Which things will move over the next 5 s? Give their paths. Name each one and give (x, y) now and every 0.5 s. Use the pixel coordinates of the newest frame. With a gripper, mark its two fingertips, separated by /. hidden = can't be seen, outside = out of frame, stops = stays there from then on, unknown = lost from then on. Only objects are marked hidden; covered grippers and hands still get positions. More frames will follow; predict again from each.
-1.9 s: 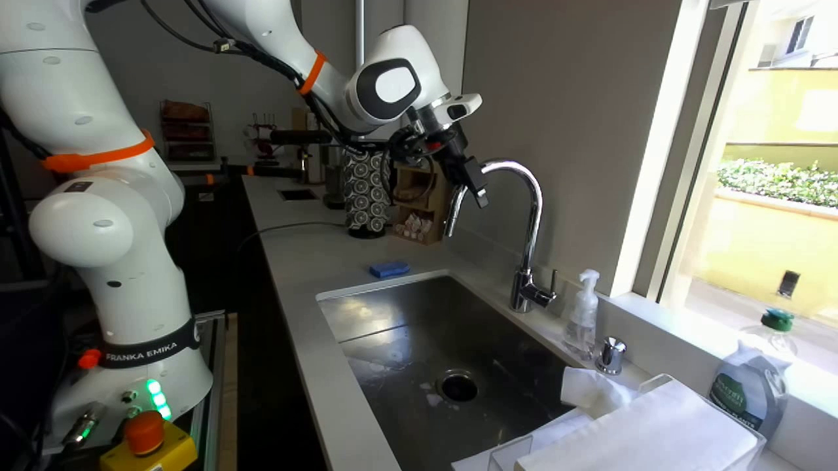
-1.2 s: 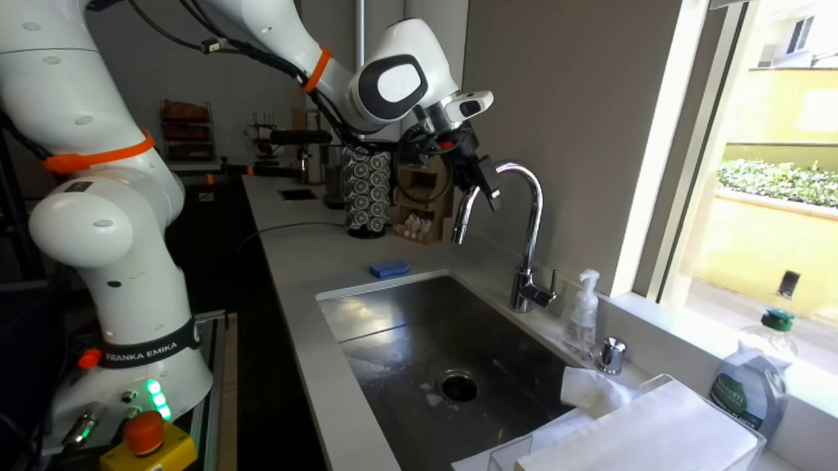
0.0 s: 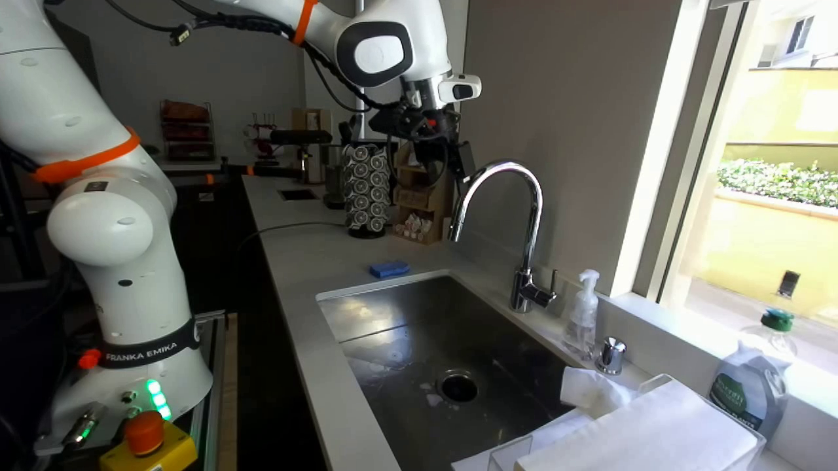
gripper: (463, 194)/(436, 183) (487, 186)/(456, 180) (519, 193)/(485, 187) (526, 198)/(492, 190) (547, 237)/(518, 218) (558, 259)/(533, 235) (561, 277)/(541, 248) (564, 287)/(546, 255) (561, 289)/(542, 257) (560, 294)/(541, 262) (565, 300)/(545, 268)

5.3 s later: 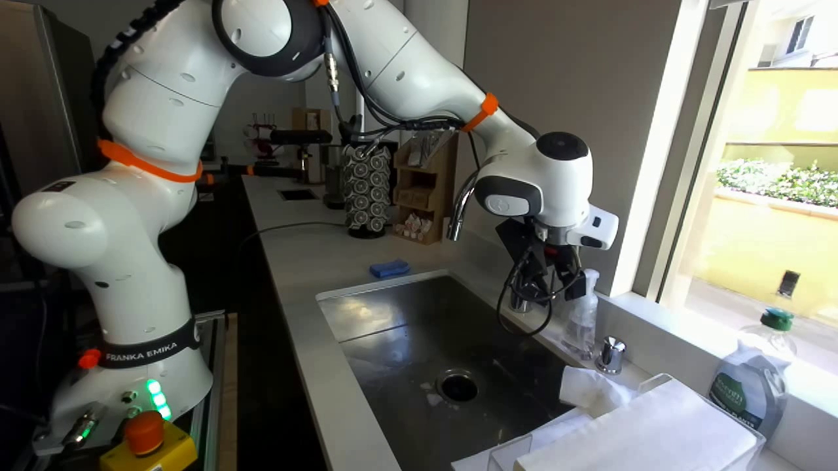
gripper: (569, 299)/(548, 268) (568, 298)/(547, 268) (571, 296)/(552, 272) (570, 294)/(552, 273) (568, 291)/(556, 278) (564, 288)/(557, 280) (562, 286)/(559, 282) (562, 286)/(559, 282) (562, 286)/(559, 283) (565, 291)/(558, 282) (567, 297)/(548, 273)

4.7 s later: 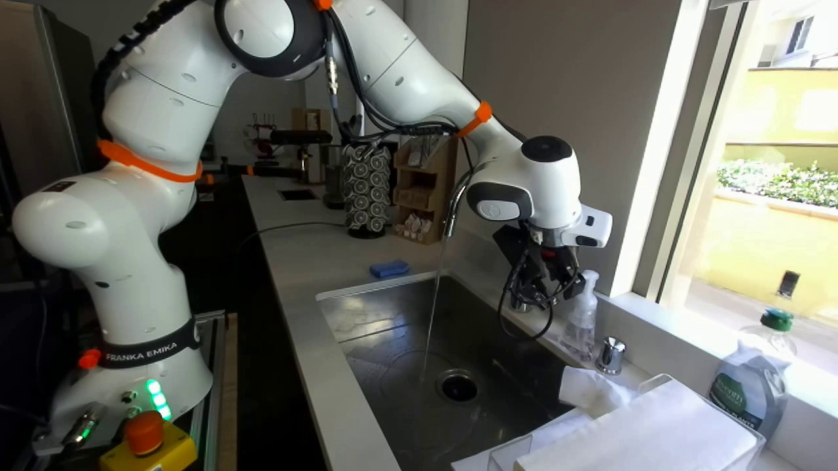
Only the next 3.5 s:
gripper: (568, 297)/(555, 281) (565, 293)/(544, 265) (546, 281)/(525, 254) (529, 268)/(504, 244) (505, 243)/(475, 221) (483, 223)/(449, 202) (473, 211)/(436, 193) (478, 204)/(439, 189)

